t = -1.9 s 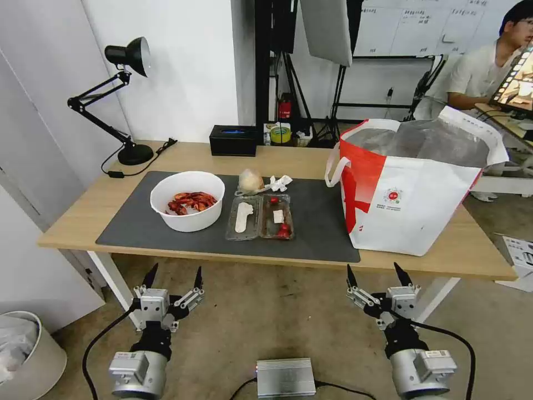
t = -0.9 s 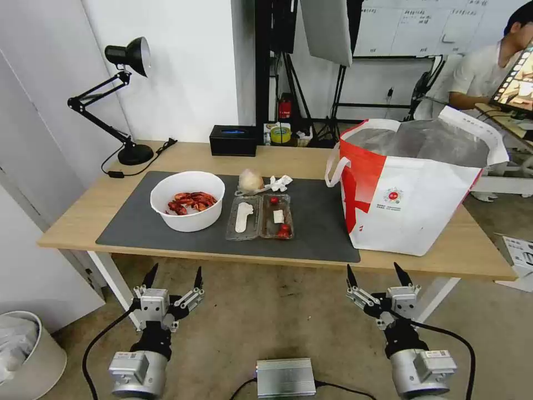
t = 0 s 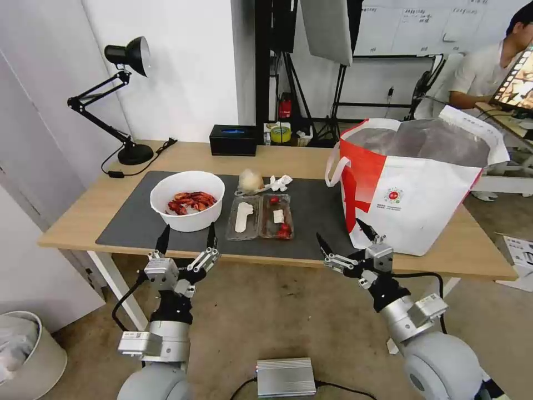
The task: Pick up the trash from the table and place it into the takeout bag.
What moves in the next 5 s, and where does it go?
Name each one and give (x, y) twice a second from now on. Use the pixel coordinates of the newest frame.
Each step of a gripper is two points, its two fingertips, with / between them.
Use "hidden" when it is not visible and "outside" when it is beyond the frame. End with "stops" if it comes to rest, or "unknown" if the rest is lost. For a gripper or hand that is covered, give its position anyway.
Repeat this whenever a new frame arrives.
robot's left gripper: (167, 227)/(213, 224) (187, 247)/(226, 242) (201, 246)/(228, 230) (211, 244)/(232, 223) (233, 245)/(250, 222) (240, 248)/(256, 222) (246, 248)/(262, 222) (252, 246)/(268, 220) (248, 242)/(263, 216) (249, 241)/(262, 215) (245, 240)/(259, 213)
robot's right gripper: (357, 222)/(318, 236) (350, 216)/(313, 232) (347, 215)/(310, 231) (344, 219)/(308, 234) (351, 216)/(314, 231) (358, 216)/(320, 230) (360, 216)/(322, 230) (364, 217)/(325, 231) (362, 221)/(324, 235) (359, 225)/(321, 240) (354, 230)/(316, 245)

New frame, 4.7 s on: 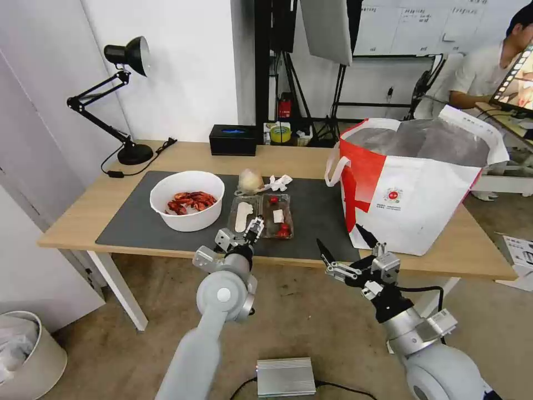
clear plastic clamshell container: (260, 217) (260, 215) (263, 214) (268, 211) (275, 212) stops
robot's left gripper: (248, 242)/(262, 215) (245, 238)/(258, 212) (244, 229)/(258, 203) (248, 221)/(261, 195) (273, 220)/(289, 194) (265, 215)/(284, 194) (261, 200)/(276, 199) (270, 213)/(270, 213) (271, 213)/(271, 213) (271, 215)/(271, 216) (273, 218)/(273, 218)
robot's right gripper: (357, 227)/(319, 241) (353, 230)/(316, 245) (353, 230)/(315, 246) (352, 230)/(315, 246) (356, 230)/(318, 245) (358, 228)/(320, 242) (375, 214)/(339, 221) (377, 214)/(344, 214) (373, 212)/(344, 207) (360, 213)/(335, 201) (344, 207)/(323, 189)

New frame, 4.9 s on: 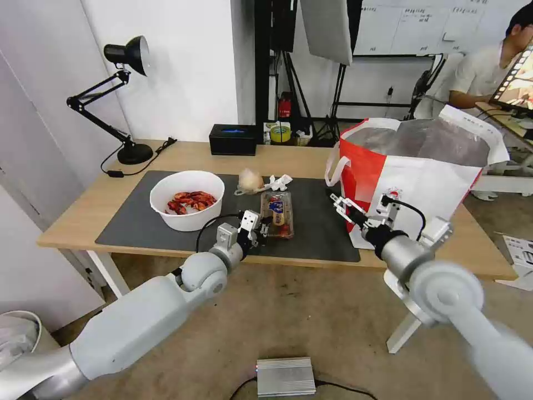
robot's right gripper: (348, 208)/(326, 191) (328, 209)/(307, 191) (309, 211)/(287, 194) (303, 207)/(280, 192) (296, 213)/(274, 198) (292, 214)/(270, 199) (287, 213)/(265, 198) (284, 214)/(262, 199) (283, 215)/(262, 199) (278, 213)/(264, 204) (273, 210)/(271, 209)

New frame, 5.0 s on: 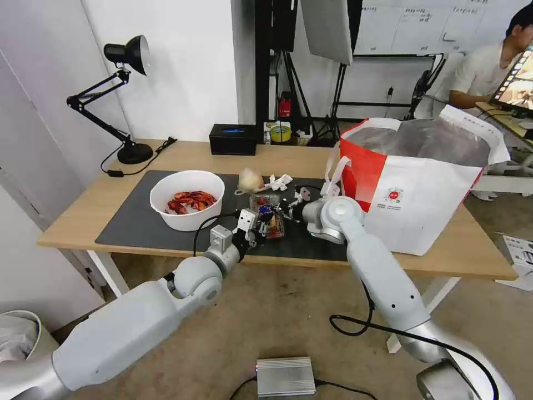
clear plastic clamshell container: (266, 216) (265, 217) (263, 217) (272, 197) (283, 173) (336, 140) (388, 107) (414, 113) (413, 129) (409, 145) (408, 149)
robot's left gripper: (273, 214)/(273, 215) (262, 209)/(262, 209) (236, 217)/(239, 218) (217, 221)/(238, 227) (203, 229)/(238, 237) (204, 234)/(239, 241) (205, 234)/(240, 241) (207, 235)/(242, 242) (206, 235)/(241, 241) (205, 234)/(240, 241) (198, 230)/(233, 236)
robot's right gripper: (273, 210)/(271, 209) (272, 210)/(272, 210) (269, 210)/(269, 210) (272, 199)/(272, 199) (290, 159)/(290, 159) (329, 115)/(329, 115) (398, 87)/(398, 87) (434, 99)/(434, 99) (427, 117)/(427, 117) (425, 124)/(422, 122) (432, 132)/(411, 121)

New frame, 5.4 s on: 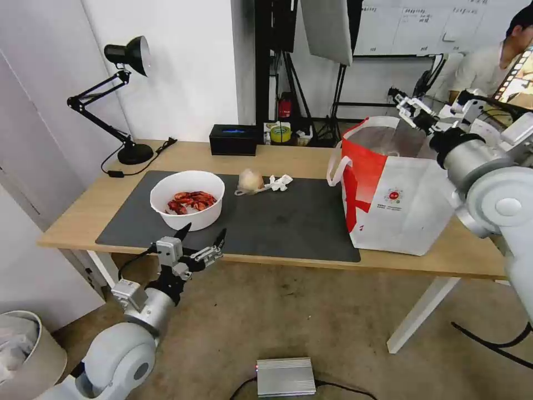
robot's left gripper: (190, 225)/(226, 231) (188, 222)/(225, 228) (183, 229)/(220, 238) (179, 238)/(216, 248) (176, 248)/(213, 256) (175, 253)/(211, 261) (178, 254)/(214, 262) stops
robot's right gripper: (423, 111)/(395, 92) (375, 166)/(342, 162) (350, 212)/(317, 219) (349, 228)/(316, 241) (347, 246)/(314, 259) (347, 248)/(314, 262) (339, 230)/(308, 241) (309, 193)/(280, 200) (305, 171)/(275, 173) (297, 171)/(269, 163) (307, 170)/(280, 161)

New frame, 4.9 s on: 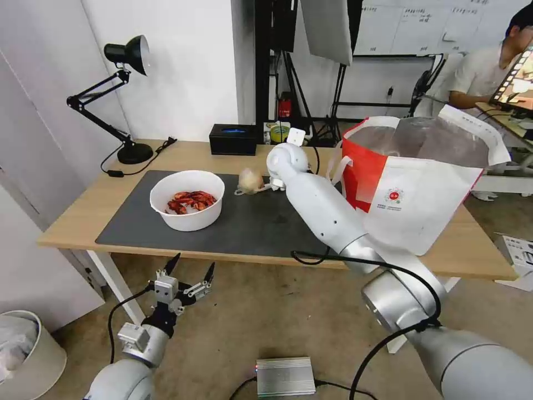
crumpled white tissue: (280, 182) (280, 182) (280, 182) (280, 182) (280, 182) (281, 184) (281, 185) (281, 177) (280, 161) (286, 153) (289, 141)
robot's right gripper: (306, 167)/(278, 159) (305, 178)/(279, 169) (302, 182)/(277, 172) (302, 185)/(277, 176) (300, 184)/(274, 176) (296, 184)/(280, 180) (289, 185)/(287, 185) (286, 183)/(286, 183) (285, 156)/(285, 156) (297, 153)/(296, 153) (307, 123)/(307, 123)

